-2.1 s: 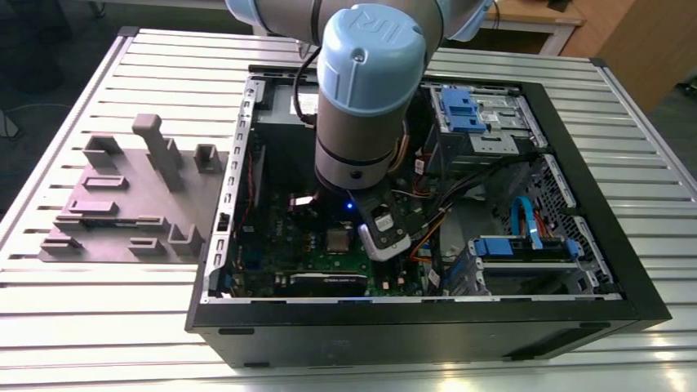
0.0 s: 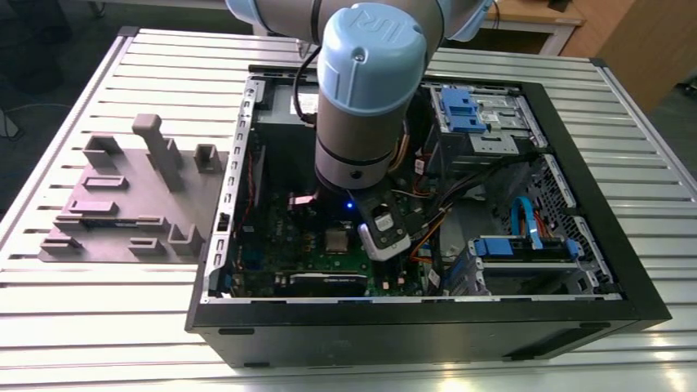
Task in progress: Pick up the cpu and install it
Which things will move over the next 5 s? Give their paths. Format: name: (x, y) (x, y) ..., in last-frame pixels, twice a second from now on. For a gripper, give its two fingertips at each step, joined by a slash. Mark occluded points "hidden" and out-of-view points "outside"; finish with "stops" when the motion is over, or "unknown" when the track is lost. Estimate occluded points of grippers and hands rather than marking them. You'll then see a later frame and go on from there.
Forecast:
gripper: (357, 242)/(326, 242) (355, 243)/(328, 243) (354, 243)/(329, 243) (354, 243)/(329, 243) (355, 243)/(328, 243) (357, 243)/(326, 243) (357, 242)/(326, 242) (356, 240)/(328, 240) (350, 238)/(334, 238) (343, 238)/(340, 238) (342, 238)/(342, 238)

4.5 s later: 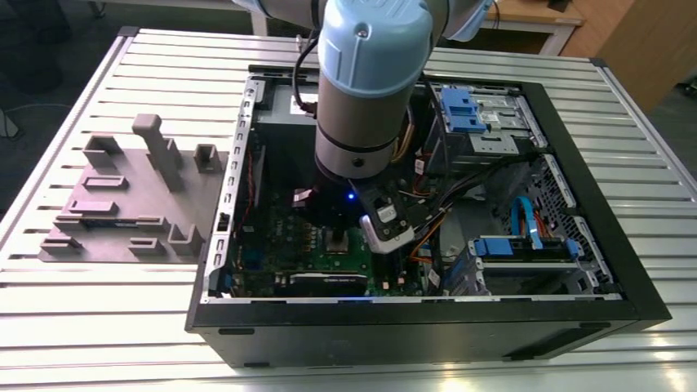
gripper: (343, 238)/(340, 238) (342, 238)/(342, 238) (342, 237)/(342, 237) (342, 237)/(342, 237) (342, 236)/(342, 236) (343, 231)/(343, 231) (344, 226)/(343, 226) stops

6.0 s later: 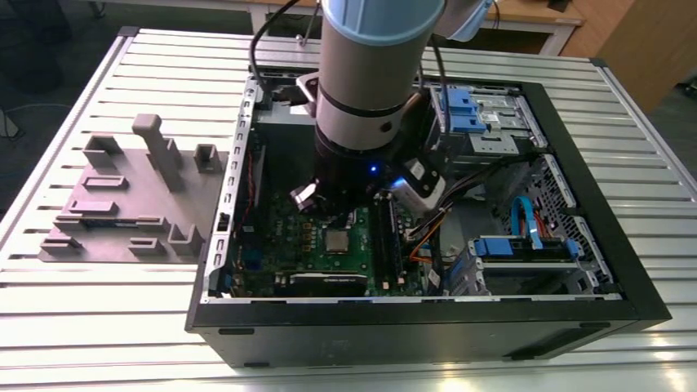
gripper: (342, 225)/(342, 225) (346, 225)/(345, 225) (358, 223)/(358, 223) (366, 222)/(366, 222) (366, 222)/(366, 222) (366, 223)/(365, 223) (365, 218)/(365, 219) (364, 211)/(364, 211) (362, 213)/(362, 213) (362, 207)/(362, 208) (368, 208)/(368, 208)

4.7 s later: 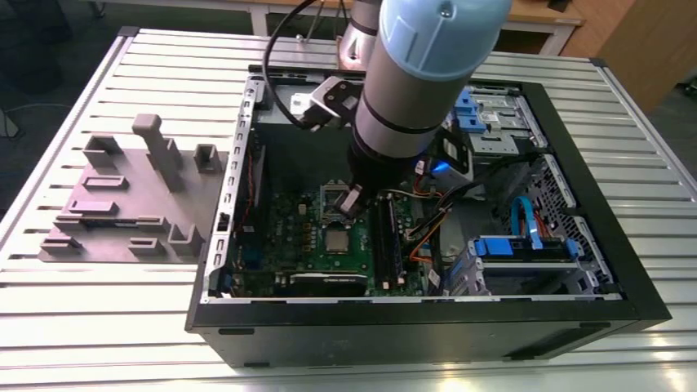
gripper: (364, 208)/(364, 208) (368, 208)/(368, 208) (366, 208)/(366, 208) (367, 201)/(367, 201) (366, 199)/(366, 199) (368, 197)/(368, 197) (369, 196)/(369, 196) (369, 190)/(369, 191) stops

